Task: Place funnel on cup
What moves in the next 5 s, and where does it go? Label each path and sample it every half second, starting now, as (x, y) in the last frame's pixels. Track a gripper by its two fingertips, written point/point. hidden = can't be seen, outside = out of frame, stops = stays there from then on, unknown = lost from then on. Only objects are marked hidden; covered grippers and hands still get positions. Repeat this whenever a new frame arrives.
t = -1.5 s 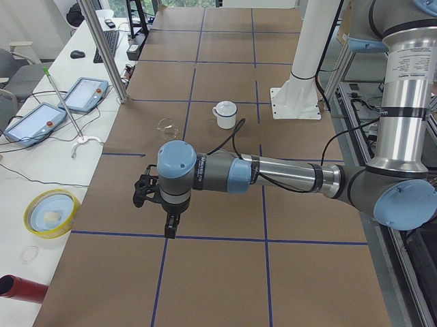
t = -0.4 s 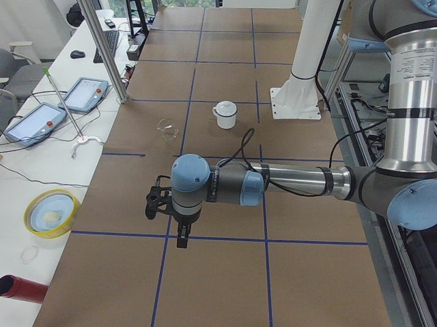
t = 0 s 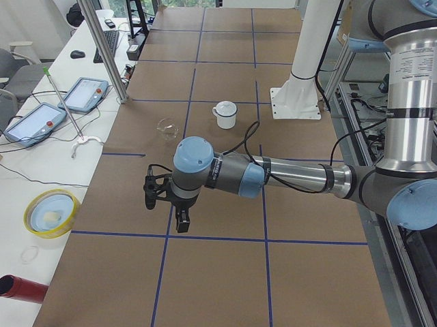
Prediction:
black two-finger gripper: (182, 232)/(182, 220) (196, 187)/(193, 178) (210, 143)/(204, 135) (223, 100)/(215, 95) (227, 102)/(218, 97) (231, 104)/(221, 99) (232, 106)/(223, 101) (230, 106)/(224, 103) (229, 107)/(225, 105) (230, 108)/(226, 106) (229, 113)/(225, 110)

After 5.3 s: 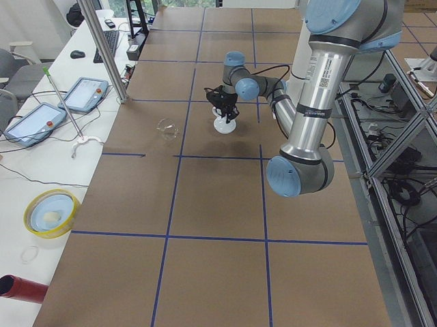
white round lid: (225, 125) (223, 143) (226, 145) (229, 144) stops
black two-finger gripper: (227, 123)/(223, 121) (226, 141)/(222, 139) (229, 144)/(225, 142) (232, 143)/(227, 140) (232, 142)/(222, 137) (207, 137)/(200, 131) (182, 132)/(177, 125) (169, 130)/(165, 123) (166, 132)/(162, 125) (165, 134)/(162, 127) (166, 134)/(164, 129)

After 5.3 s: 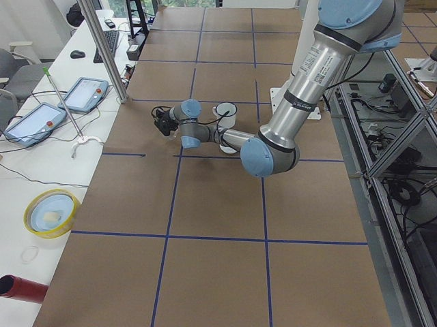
clear glass funnel: (169, 129) (177, 113) (187, 100) (202, 97) (218, 94) (225, 95) (226, 99) (227, 103) stops
black two-finger gripper: (166, 134)/(165, 131) (172, 112)/(171, 109) (181, 94)/(179, 92) (195, 93)/(194, 91) (210, 92)/(208, 90) (217, 93)/(215, 92) (218, 97)/(217, 96) (220, 101)/(218, 100) stops

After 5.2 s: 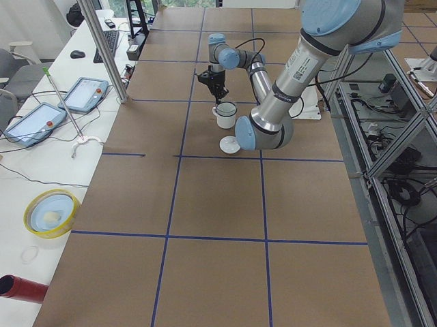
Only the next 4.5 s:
black two-finger gripper: (218, 104)/(217, 103) (222, 106)/(213, 101) (209, 117)/(200, 108) (194, 150)/(188, 139) (185, 191)/(183, 179) (176, 232)/(177, 220) (182, 244)/(183, 232) (194, 243)/(194, 231) (202, 243)/(201, 231) (202, 246)/(201, 233)

